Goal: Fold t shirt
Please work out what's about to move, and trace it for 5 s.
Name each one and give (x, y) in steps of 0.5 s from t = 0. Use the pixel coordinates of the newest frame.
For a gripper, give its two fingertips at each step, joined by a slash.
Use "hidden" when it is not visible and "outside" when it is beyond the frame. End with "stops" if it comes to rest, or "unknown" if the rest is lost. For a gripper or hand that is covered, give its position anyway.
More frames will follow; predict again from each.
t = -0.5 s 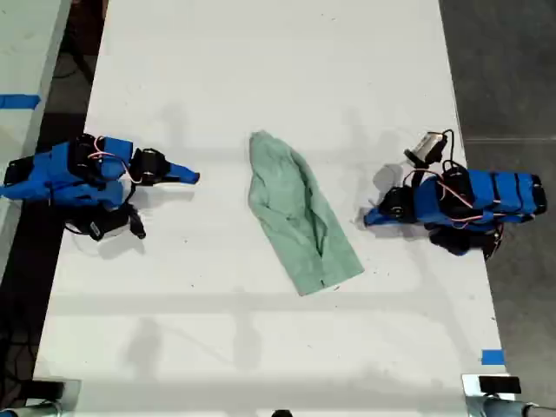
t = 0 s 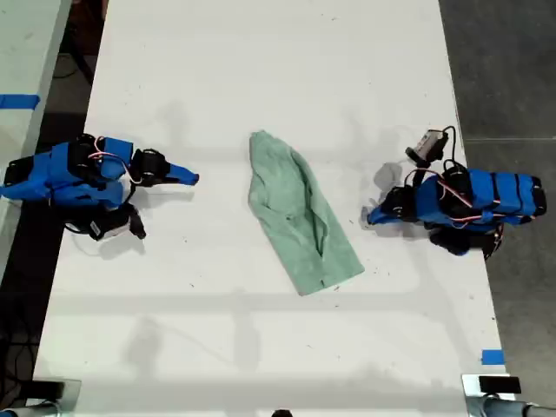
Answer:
green t-shirt cloth: (298, 218) (298, 218) (298, 218) (298, 218) (294, 222) (288, 227) (280, 216) (278, 206) (276, 196) (275, 186) (275, 186)
robot's left gripper: (198, 181)/(198, 181) (199, 183)/(200, 183) (231, 223)/(238, 221) (300, 269)/(310, 267) (299, 292)/(307, 292) (278, 298)/(278, 298) (272, 267)/(272, 267) (244, 143)/(249, 139) (211, 146)/(211, 146) (207, 192)/(207, 192) (200, 182)/(200, 182)
robot's right gripper: (373, 219)/(374, 219) (373, 219)/(373, 219) (366, 227)/(376, 231) (354, 246)/(371, 248) (331, 266)/(335, 266) (325, 274)/(327, 274) (290, 243)/(293, 243) (311, 137)/(332, 144) (348, 156)/(348, 156) (358, 211)/(359, 211) (360, 213)/(361, 214)

